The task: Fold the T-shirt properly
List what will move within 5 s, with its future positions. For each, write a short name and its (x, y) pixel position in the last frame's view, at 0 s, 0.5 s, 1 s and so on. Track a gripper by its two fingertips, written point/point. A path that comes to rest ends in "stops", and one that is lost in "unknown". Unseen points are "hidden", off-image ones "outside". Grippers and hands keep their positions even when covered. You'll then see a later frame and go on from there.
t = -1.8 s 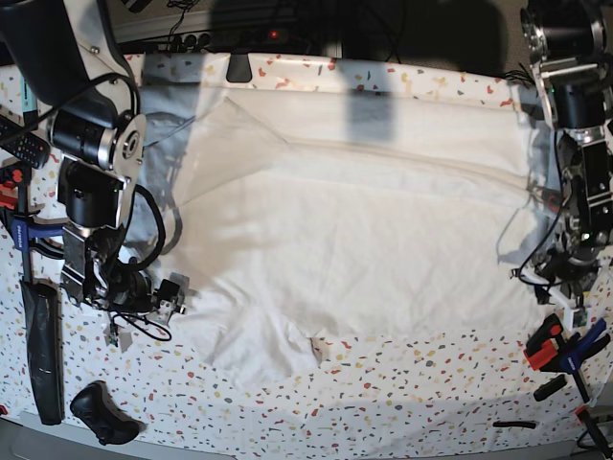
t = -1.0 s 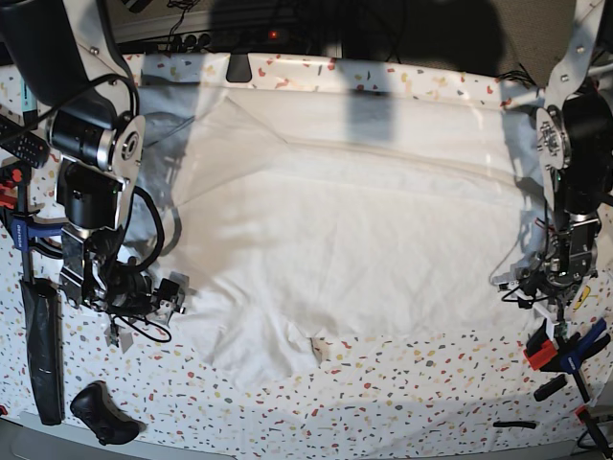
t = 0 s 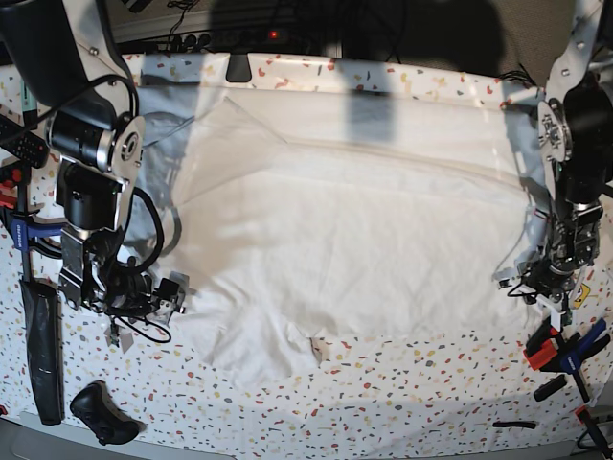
white T-shirt: (337, 222) (337, 221) (337, 219) (334, 216) (334, 213) (335, 210) (342, 202) (350, 192) stops
robot's left gripper: (517, 290)/(506, 291) (526, 290)/(524, 290) (542, 283)/(540, 283) (533, 283)/(531, 284) (551, 285)/(549, 286) (544, 284)/(542, 285) (549, 280)/(548, 281) (568, 277)/(567, 278) (559, 262)/(558, 263) (565, 269)/(555, 278) (550, 277)/(533, 282)
robot's right gripper: (192, 300)/(169, 294) (178, 296)/(175, 295) (193, 289)/(190, 288) (176, 285)/(173, 284) (171, 284)/(169, 283) (165, 283)/(162, 283) (179, 257)/(177, 257) (188, 230)/(185, 230) (189, 214)/(186, 215) (198, 210)/(180, 216) (197, 216)/(179, 222)

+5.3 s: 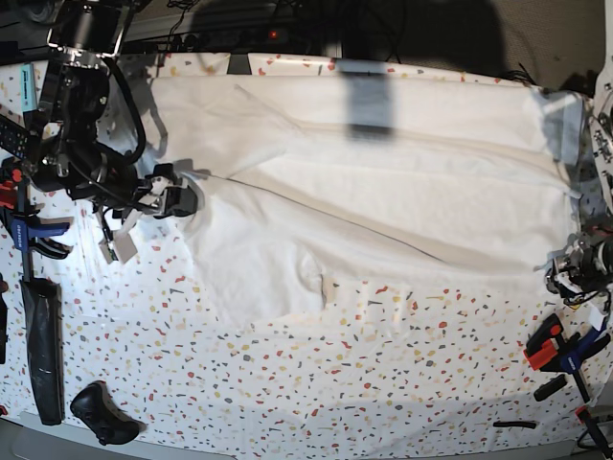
white T-shirt: (350, 188) (350, 188) (350, 188) (350, 188) (350, 188) (348, 188) (346, 194) (345, 200) (345, 201) (349, 184) (351, 191)
robot's left gripper: (564, 282)/(543, 286) (560, 296)/(538, 299) (554, 286)/(533, 289) (555, 285)/(534, 288) (554, 284)/(534, 287) (532, 279)/(530, 279) (528, 299)/(526, 299) (542, 314)/(541, 314) (561, 307)/(560, 308) (547, 280)/(547, 282) (561, 287)/(560, 288)
robot's right gripper: (196, 219)/(178, 225) (191, 258)/(173, 264) (175, 321)/(158, 320) (218, 309)/(201, 307) (242, 309)/(225, 307) (235, 303)/(234, 303) (227, 335)/(226, 335) (193, 385)/(193, 384) (188, 350)/(187, 350) (193, 321)/(193, 322) (194, 313)/(193, 314)

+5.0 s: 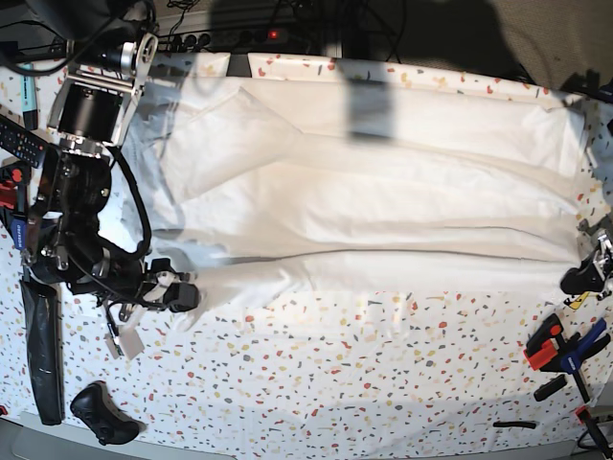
white T-shirt: (351, 191) (350, 188) (349, 186) (354, 182) (355, 177) (348, 169) (342, 162) (341, 160) stops
robot's left gripper: (561, 287)/(560, 288) (556, 297)/(555, 297) (576, 310)/(574, 310) (581, 261)/(579, 261) (581, 250)/(579, 250) (577, 220)/(575, 220) (579, 213)/(577, 213) (577, 205)/(575, 206) (585, 207)/(574, 208) (599, 203)/(581, 203) (608, 212)/(586, 212)
robot's right gripper: (194, 313)/(193, 314) (194, 313)/(193, 314) (212, 315)/(211, 315) (212, 294)/(211, 294) (188, 262)/(187, 263) (178, 211)/(177, 212) (157, 184)/(156, 185) (158, 158)/(157, 158) (159, 139)/(158, 140) (178, 143)/(158, 150) (178, 144)/(158, 150)

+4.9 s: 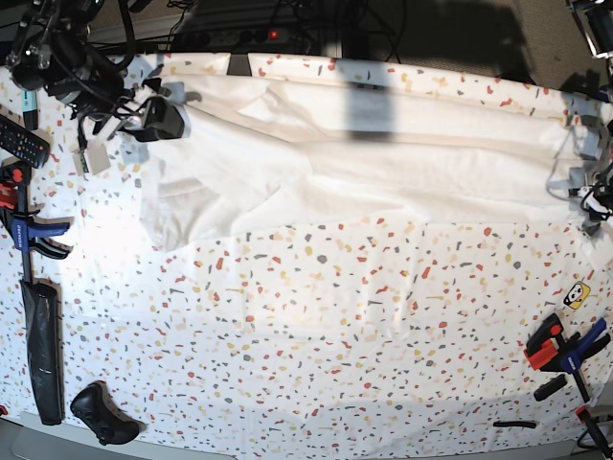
white T-shirt: (341, 158) (335, 159) (328, 159) (322, 162) (317, 166) (311, 171) (293, 169) (282, 166) (275, 162) stops
robot's left gripper: (607, 215)/(586, 215) (589, 176)/(566, 178) (554, 167)/(546, 168) (561, 171)/(556, 171) (550, 188)/(546, 188) (523, 264)/(518, 262) (461, 231)/(455, 229) (367, 210)/(360, 206) (334, 199)/(327, 193) (308, 200)/(290, 183) (363, 200)/(362, 199)
robot's right gripper: (178, 144)/(158, 150) (177, 144)/(158, 150) (177, 144)/(158, 151) (176, 154)/(156, 161) (174, 174)/(154, 181) (177, 180)/(157, 187) (181, 189)/(161, 194) (181, 189)/(161, 195) (181, 189)/(161, 195) (180, 194)/(160, 199) (176, 201)/(156, 206)

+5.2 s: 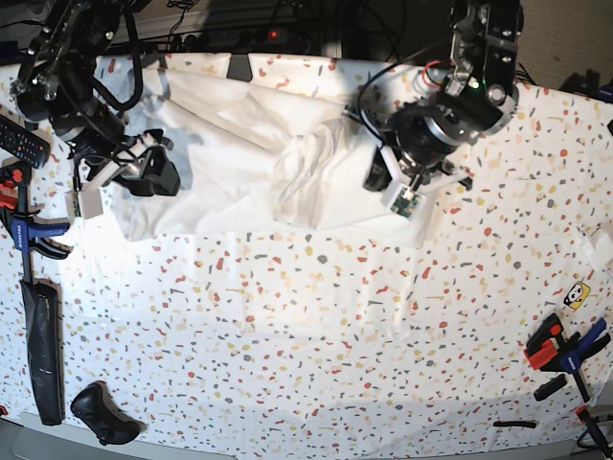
white T-shirt: (273, 161) (271, 161) (271, 161) (273, 163) (276, 166) (280, 173) (288, 199) (297, 226) (299, 230) (313, 239) (328, 245)
robot's left gripper: (361, 183)/(361, 183) (346, 145)/(346, 145) (346, 145)/(346, 145) (346, 145)/(345, 145) (346, 146)/(345, 145) (341, 147)/(340, 147) (289, 183)/(289, 183) (351, 205)/(351, 204) (398, 161)/(398, 161) (375, 169)/(375, 169) (351, 173)/(351, 173)
robot's right gripper: (176, 201)/(156, 206) (159, 197)/(139, 201) (130, 167)/(103, 168) (134, 169)/(115, 162) (170, 174)/(150, 169) (179, 199)/(174, 198) (179, 298)/(173, 297) (226, 312)/(220, 314) (223, 310)/(216, 312) (242, 329)/(236, 332) (349, 286)/(343, 291)

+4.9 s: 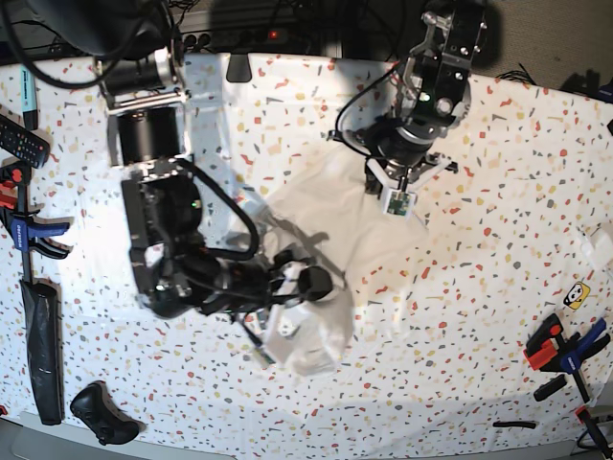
white T-shirt: (325, 246) (340, 241) (351, 237) (364, 228) (375, 217) (372, 215) stops
robot's left gripper: (351, 174)/(350, 174) (351, 173)/(350, 173) (391, 169)/(390, 169) (438, 179)/(438, 179) (488, 190)/(488, 190) (488, 190)/(488, 190) (472, 210)/(472, 210) (343, 167)/(342, 167) (365, 178)/(364, 178) (373, 215)/(373, 215) (295, 158)/(294, 157)
robot's right gripper: (330, 293)/(324, 298) (384, 274)/(371, 287) (392, 267)/(379, 281) (407, 248)/(395, 264) (425, 226)/(415, 245) (455, 228)/(442, 255) (378, 325)/(377, 326) (349, 305)/(349, 305) (341, 276)/(341, 276) (345, 323)/(344, 323) (357, 333)/(357, 333)

